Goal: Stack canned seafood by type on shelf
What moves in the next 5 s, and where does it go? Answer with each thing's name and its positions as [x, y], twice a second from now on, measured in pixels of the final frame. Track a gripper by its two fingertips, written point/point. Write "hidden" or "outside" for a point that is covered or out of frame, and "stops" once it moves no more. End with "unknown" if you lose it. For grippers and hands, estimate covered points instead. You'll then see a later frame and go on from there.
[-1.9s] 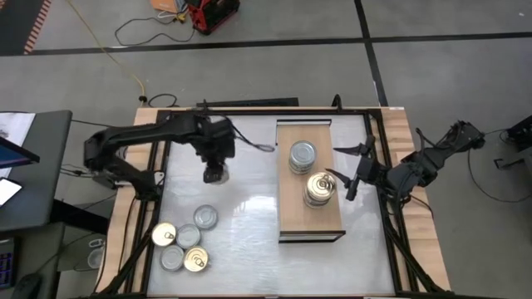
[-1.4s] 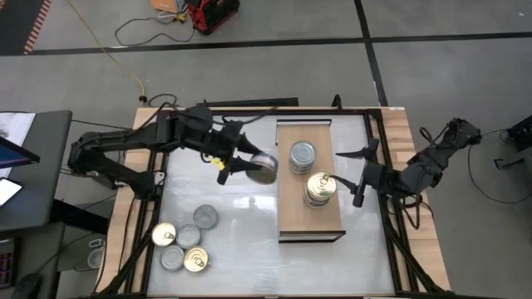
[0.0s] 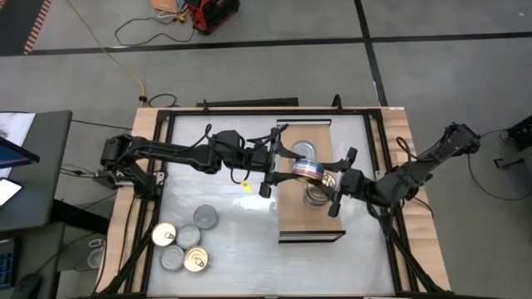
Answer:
gold-lidded seafood can: [308, 170] [324, 166] [327, 176] [324, 182] stops
robot's left gripper: [305, 160]/[302, 175] [297, 149]/[296, 173] [290, 187]/[288, 204] [282, 182]/[283, 200] [282, 184]/[283, 202] stops
robot's right gripper: [308, 178]/[314, 163] [325, 174]/[328, 161] [330, 183]/[331, 174] [324, 183]/[325, 178] [325, 184]/[328, 181] [326, 186]/[330, 183] [327, 187]/[332, 184] [328, 187]/[334, 187] [330, 188]/[337, 190] stops

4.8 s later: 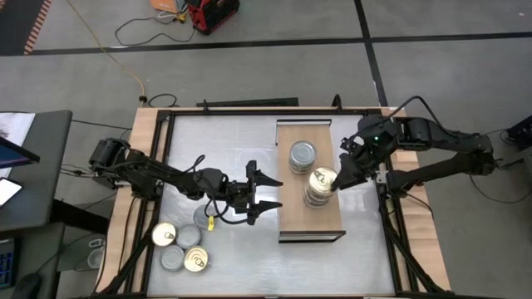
silver seafood can: [206, 218] [206, 218] [206, 218] [206, 217] [205, 211] [206, 195] [206, 189] [206, 188] [206, 188] [208, 185] [215, 173]
robot's left gripper: [283, 186]/[282, 204] [281, 190]/[279, 209] [248, 181]/[247, 199] [213, 195]/[214, 210] [202, 194]/[204, 203] [204, 178]/[204, 178] [206, 176]/[206, 176] [203, 170]/[203, 170] [208, 168]/[212, 174] [209, 170]/[210, 177] [212, 171]/[212, 171]
robot's right gripper: [332, 187]/[340, 189] [342, 186]/[348, 186] [355, 193]/[358, 183] [352, 206]/[354, 192] [345, 217]/[346, 202] [343, 221]/[343, 206] stops

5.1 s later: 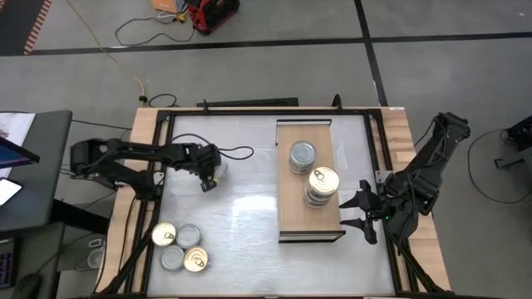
silver seafood can: [217, 171] [254, 152] [254, 152] [250, 155] [244, 159] [240, 162] [240, 162] [240, 162] [240, 162] [240, 162] [238, 166]
robot's left gripper: [213, 170]/[213, 170] [225, 160]/[225, 160] [246, 148]/[249, 154] [248, 157]/[248, 159] [239, 168]/[239, 168] [238, 165]/[238, 165] [237, 167]/[237, 176] [233, 170]/[232, 175] [235, 168]/[235, 169] [236, 165]/[235, 172] [234, 172]/[234, 172]

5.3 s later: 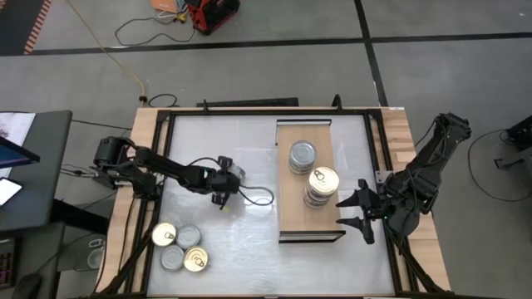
silver seafood can: [234, 173] hidden hidden hidden hidden [234, 169] [254, 158] [279, 145] [294, 142] [297, 147] [299, 144]
robot's left gripper: [231, 178]/[231, 178] [232, 181]/[232, 181] [241, 167]/[236, 180] [242, 162]/[234, 175] [232, 168]/[229, 174] [231, 166]/[229, 173] [253, 156]/[251, 163] [279, 142]/[278, 148] [293, 139]/[293, 143] [295, 149]/[295, 152] [296, 142]/[298, 145]
robot's right gripper: [337, 221]/[337, 205] [337, 220]/[337, 205] [337, 220]/[337, 205] [336, 218]/[336, 202] [336, 218]/[336, 202] [338, 225]/[337, 209] [342, 233]/[338, 217] [357, 224]/[347, 206] [346, 200]/[341, 183] [348, 195]/[343, 177] [348, 195]/[343, 177]

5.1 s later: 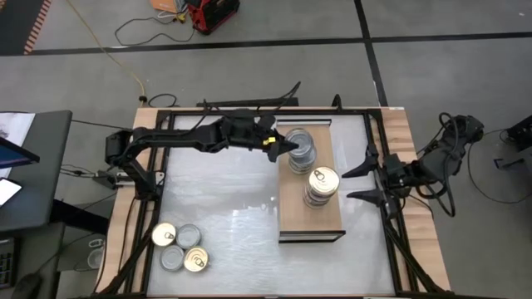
robot's left gripper: [296, 142]/[298, 145] [300, 149]/[302, 153] [300, 151]/[302, 156] [299, 150]/[301, 158] [297, 149]/[299, 162] [292, 145]/[293, 160] [290, 142]/[291, 157] [288, 142]/[290, 159] [262, 160]/[260, 180] [237, 178]/[237, 198] [235, 179]/[235, 200]
robot's right gripper: [348, 196]/[343, 177] [346, 198]/[341, 179] [346, 198]/[341, 179] [346, 198]/[341, 179] [346, 198]/[341, 179] [346, 198]/[341, 179] [347, 197]/[341, 178] [346, 198]/[340, 179] [344, 202]/[340, 184] [346, 197]/[346, 179] [361, 148]/[365, 133]

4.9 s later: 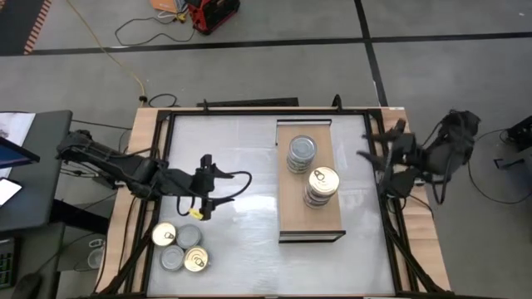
gold-lidded seafood can: [196, 259] [196, 259] [196, 259] [196, 259] [196, 259] [196, 259] hidden hidden [214, 209] [216, 210] [221, 216]
robot's left gripper: [235, 178]/[235, 199] [241, 184]/[238, 204] [236, 178]/[232, 198] [225, 193]/[222, 212] [214, 233]/[209, 251] [202, 254]/[199, 269] [218, 227]/[217, 240] [222, 191]/[224, 204] [217, 211]/[218, 224] [216, 216]/[217, 221] [216, 226]/[216, 226]
robot's right gripper: [357, 155]/[361, 139] [364, 143]/[368, 130] [353, 155]/[353, 139] [331, 185]/[329, 166] [325, 209]/[323, 189] [322, 222]/[321, 201] stops

